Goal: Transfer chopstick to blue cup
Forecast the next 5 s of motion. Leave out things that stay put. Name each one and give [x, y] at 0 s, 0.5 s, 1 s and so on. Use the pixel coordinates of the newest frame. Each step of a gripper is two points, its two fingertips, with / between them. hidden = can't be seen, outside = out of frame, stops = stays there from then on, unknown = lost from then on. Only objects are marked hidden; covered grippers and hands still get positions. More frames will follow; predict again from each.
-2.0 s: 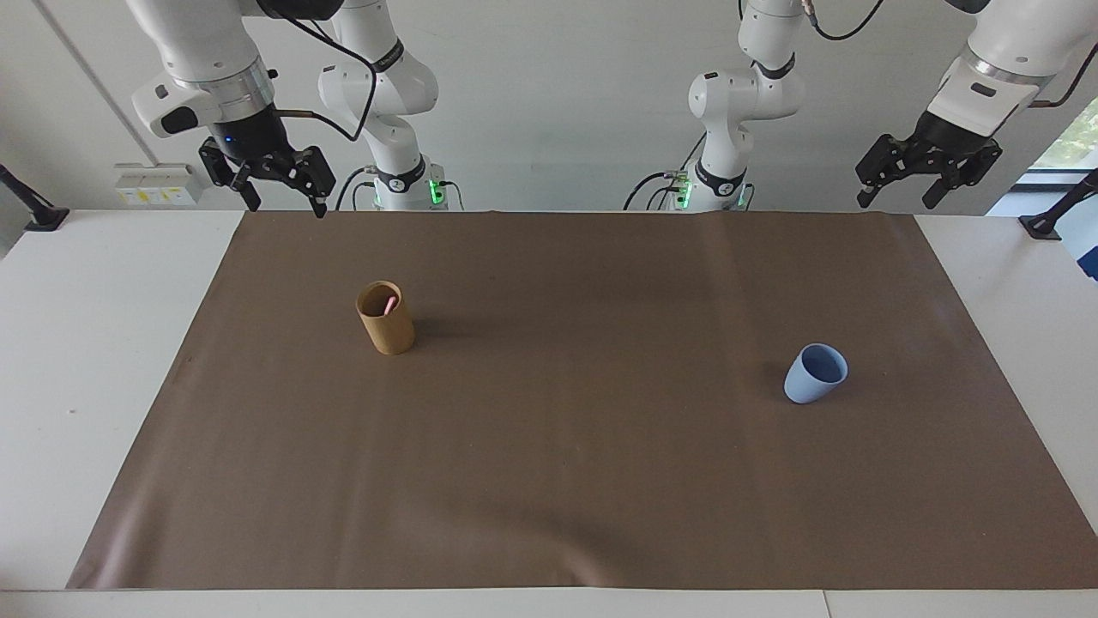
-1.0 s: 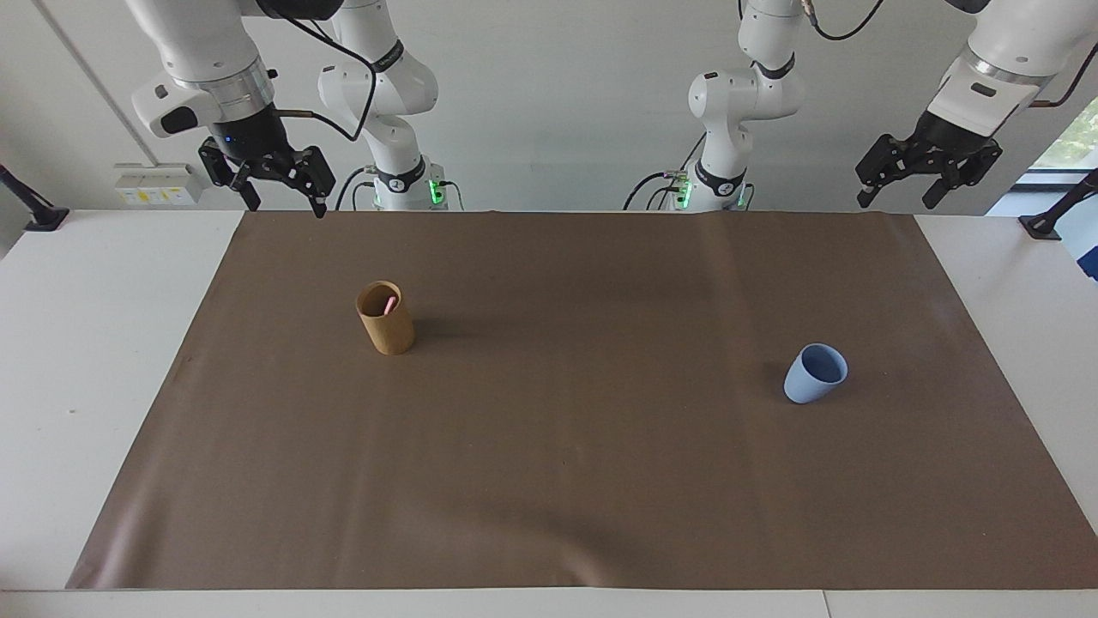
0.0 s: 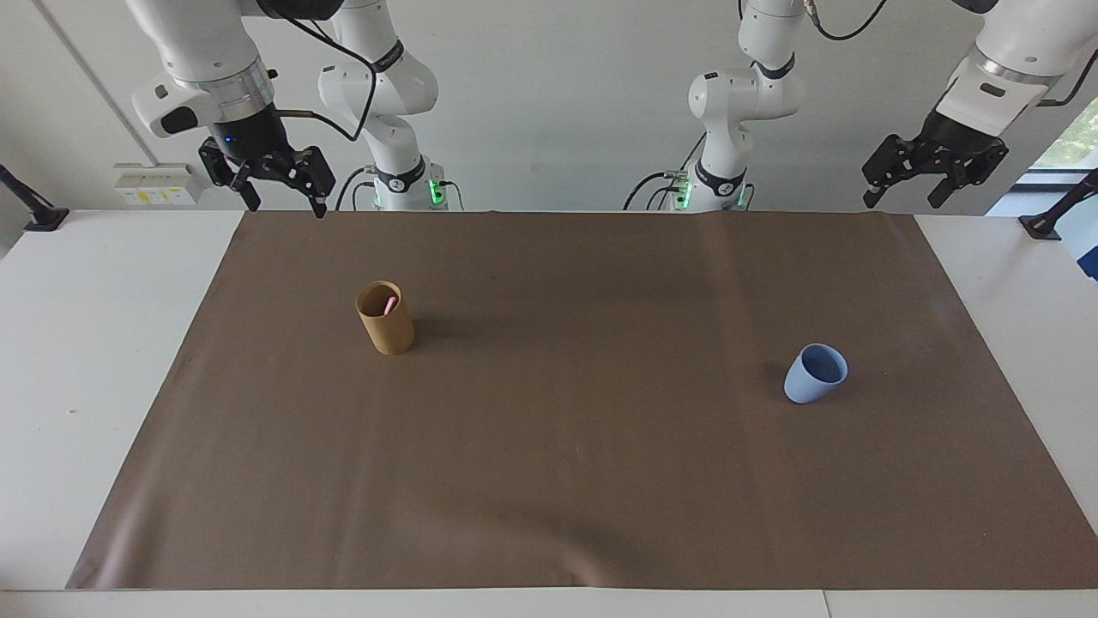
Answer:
robot's left gripper: [874, 203]/[935, 203] [875, 203]/[936, 203] [874, 203]/[934, 203] [874, 203]/[935, 203] [874, 203]/[935, 203] [874, 203]/[935, 203] [871, 203]/[932, 203] [860, 243]/[919, 243] [854, 321]/[910, 322] [831, 379]/[882, 380] [818, 386]/[861, 388]
robot's right gripper: [258, 207]/[320, 213] [258, 207]/[320, 213] [258, 207]/[320, 213] [258, 207]/[320, 213] [258, 207]/[320, 213] [258, 207]/[320, 213] [258, 207]/[320, 213] [265, 206]/[327, 211] [286, 227]/[348, 221] [314, 260]/[371, 238] [354, 285]/[399, 254]

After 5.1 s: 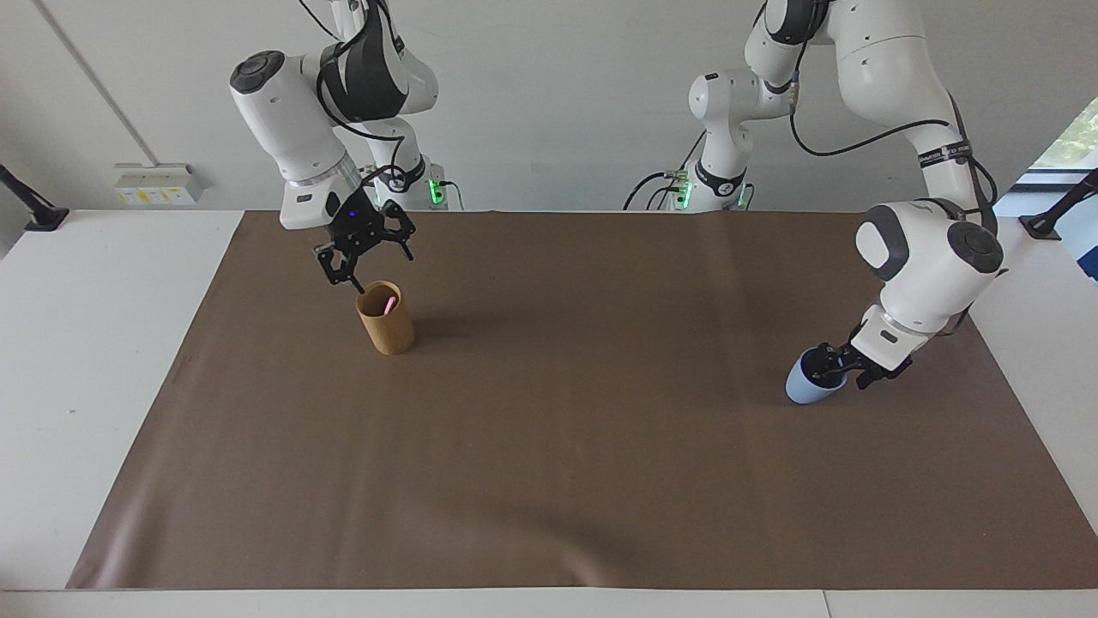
blue cup: [817, 374] [815, 374] [814, 373] [756, 367] [648, 349] [581, 332] [550, 320] stops
pink chopstick: [388, 314] [388, 314] [388, 314] [388, 313] [385, 304] [369, 270] [345, 222] [377, 210] [473, 230] [528, 265] [546, 292]
robot's left gripper: [817, 385]/[860, 387] [820, 385]/[851, 386] [831, 382]/[833, 382] [776, 376]/[779, 377] [661, 359]/[664, 359] [576, 330]/[578, 330] [555, 330]/[574, 330] [582, 303]/[631, 305] [694, 289]/[748, 295] [804, 262]/[866, 271] [817, 224]/[880, 232]
robot's right gripper: [363, 290]/[408, 260] [361, 310]/[405, 280] [365, 320]/[405, 291] [384, 313]/[393, 307] [388, 307]/[392, 304] [381, 281]/[386, 278] [346, 226]/[351, 222] [371, 208]/[376, 205] [472, 229]/[477, 226] [543, 267]/[549, 264] [547, 302]/[552, 300]

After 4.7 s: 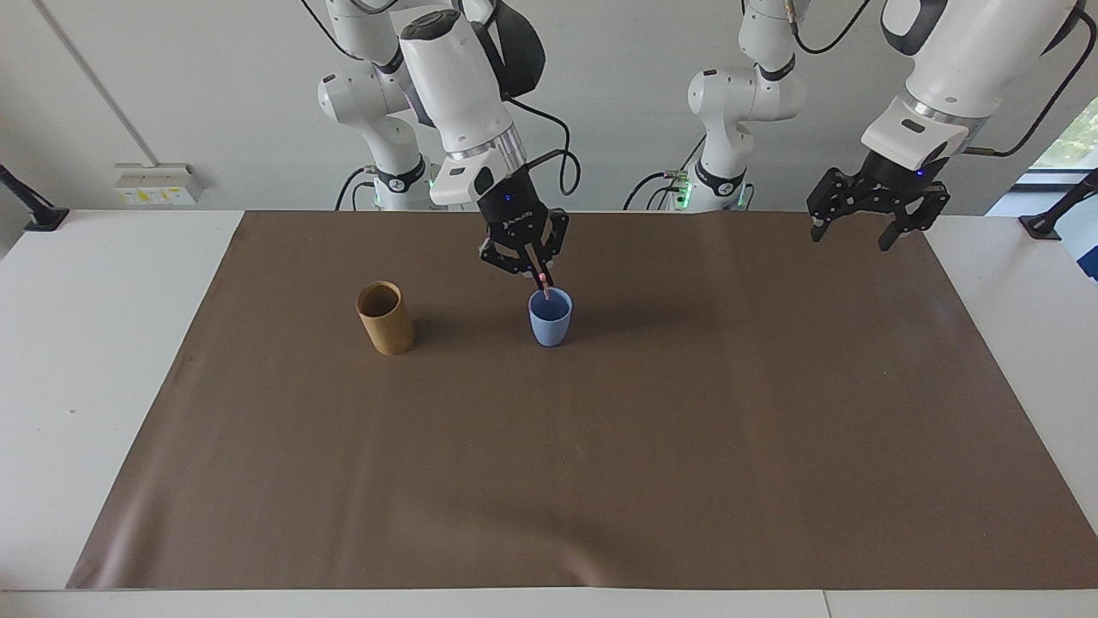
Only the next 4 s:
pink chopstick: [540, 282] [549, 299] [560, 310] [576, 300] stops
robot's right gripper: [543, 286]/[548, 284] [557, 306]/[562, 303] [547, 308]/[564, 300] [517, 311]/[569, 289] [418, 261]/[481, 250] [319, 192]/[387, 189] [250, 151]/[312, 156] [258, 183]/[317, 193] [256, 190]/[315, 200]

